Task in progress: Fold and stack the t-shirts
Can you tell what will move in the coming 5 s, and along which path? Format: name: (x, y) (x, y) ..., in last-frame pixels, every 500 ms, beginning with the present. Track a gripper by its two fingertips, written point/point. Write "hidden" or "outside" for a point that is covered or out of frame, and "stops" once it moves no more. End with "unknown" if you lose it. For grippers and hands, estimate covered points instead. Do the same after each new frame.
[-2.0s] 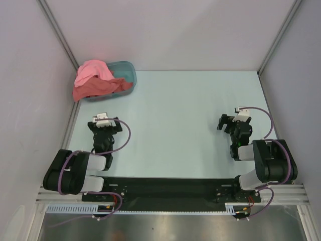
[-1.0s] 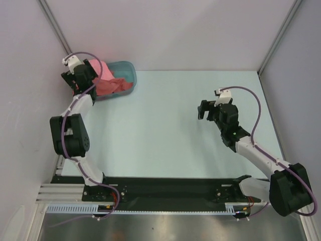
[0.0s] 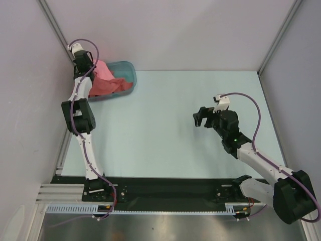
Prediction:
pink t-shirt: (94, 72) (109, 64) (157, 84) (182, 119) (174, 151) (173, 154) (173, 154) (173, 151) (174, 148) (158, 114) (150, 139)
robot's left gripper: (89, 64)/(89, 64) (100, 43)/(100, 43) (152, 39)/(152, 39) (156, 133)/(156, 133) (131, 146)/(143, 145) (147, 160)/(158, 163) (148, 140)/(164, 142) (156, 141)/(167, 145) (156, 133)/(156, 133) (125, 109)/(125, 109) (110, 138)/(124, 133)
robot's right gripper: (194, 114)/(209, 113) (190, 118)/(205, 116) (196, 124)/(210, 123) (196, 143)/(211, 144) (184, 165)/(200, 162) (189, 160)/(202, 159) (199, 140)/(211, 144) (184, 136)/(196, 136) (190, 128)/(191, 128) (202, 99)/(202, 99) (185, 130)/(194, 130)

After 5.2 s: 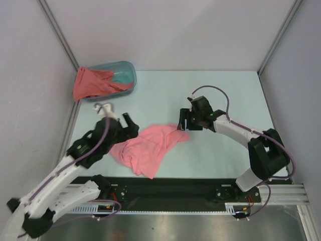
pink t-shirt: (148, 148) (150, 142) (153, 136) (157, 131) (169, 147) (175, 157) (175, 157) (175, 157) (175, 157) (176, 157) (174, 152)
robot's left gripper: (121, 131)/(138, 127) (129, 133)/(142, 132) (135, 137)/(136, 137) (132, 107)/(132, 107) (111, 109)/(111, 109) (106, 132)/(121, 125) (147, 148)/(156, 150) (153, 152)/(162, 154) (156, 153)/(161, 155) (156, 149)/(156, 149) (128, 133)/(128, 133)
robot's right gripper: (178, 128)/(189, 128) (173, 129)/(182, 128) (176, 129)/(178, 129) (189, 110)/(189, 110) (223, 108)/(223, 108) (213, 127)/(222, 129) (205, 136)/(215, 138) (203, 144)/(213, 147) (202, 144)/(212, 146) (201, 145)/(210, 147) (194, 137)/(201, 139)

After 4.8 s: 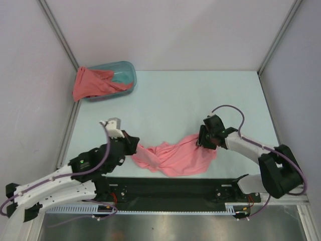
pink t-shirt: (177, 157) (169, 142) (167, 141) (166, 141) (166, 141) (169, 136) (182, 115) (191, 94) (185, 64) (174, 62) (185, 93)
robot's left gripper: (138, 138)/(138, 138) (115, 131)/(115, 131) (108, 129)/(108, 129) (121, 131)/(121, 131) (121, 132)/(121, 132) (120, 131)/(120, 131) (130, 95)/(130, 95) (132, 62)/(132, 62) (111, 24)/(111, 24) (90, 21)/(90, 21) (58, 34)/(58, 34)
robot's right gripper: (197, 144)/(204, 146) (184, 115)/(193, 116) (205, 128)/(214, 132) (204, 143)/(208, 147) (202, 143)/(206, 147) (208, 141)/(208, 141) (249, 72)/(249, 72) (260, 38)/(260, 38) (269, 8)/(269, 8) (271, 12)/(271, 12) outside

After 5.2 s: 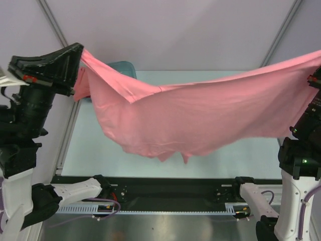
pink t-shirt: (195, 110) (212, 128) (203, 129) (202, 129) (202, 129) (203, 132) (205, 134) (205, 135) stops
robot's left gripper: (83, 41)/(83, 41) (150, 58)/(150, 58) (159, 79)/(159, 79) (160, 81)/(160, 81) (160, 88)/(160, 88) (163, 97)/(163, 97) (165, 105)/(165, 105) (166, 112)/(166, 112) (164, 116)/(164, 116) (165, 118)/(165, 118) (150, 121)/(161, 120)
robot's right gripper: outside (262, 64)/(262, 64) (245, 84)/(245, 84) (246, 77)/(246, 77) (245, 83)/(245, 83) (248, 88)/(248, 88) (251, 92)/(251, 92) (251, 99)/(251, 99) (253, 100)/(253, 100) (254, 101)/(254, 101) (255, 103)/(263, 110)

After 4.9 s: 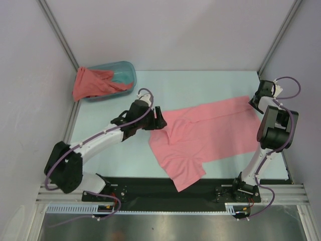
robot's left gripper: (155, 124)/(166, 123) (148, 116)/(158, 114) (144, 117)/(153, 115) (149, 119)/(153, 118) (148, 117)/(150, 117) (142, 117)/(150, 115) (163, 138)/(170, 138) (165, 141)/(170, 140) (170, 131)/(170, 131) (165, 117)/(165, 117) (165, 116)/(165, 116)
robot's right gripper: (255, 105)/(261, 110) (247, 93)/(257, 99) (248, 94)/(255, 98) (246, 97)/(251, 99) (249, 94)/(252, 95) (242, 87)/(252, 90) (201, 123)/(206, 124) (183, 132)/(186, 133) (185, 132)/(187, 132) (182, 132)/(183, 133) (178, 129)/(179, 130)

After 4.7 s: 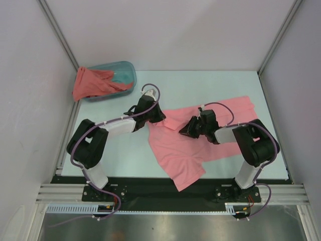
robot's left gripper: (165, 117)/(165, 117) (164, 115)/(164, 115) (165, 113)/(165, 113) (165, 113)/(165, 113) (165, 120)/(165, 120) (165, 131)/(165, 131) (166, 132)/(166, 132) (167, 140)/(167, 140) (169, 143)/(169, 143) (168, 145)/(168, 145) (146, 126)/(155, 123)
robot's right gripper: (180, 131)/(181, 132) (178, 129)/(179, 130) (177, 126)/(178, 128) (178, 127)/(178, 127) (183, 125)/(183, 125) (186, 129)/(186, 129) (190, 128)/(190, 128) (192, 133)/(192, 133) (193, 132)/(193, 132) (196, 132)/(196, 132) (205, 121)/(208, 123)

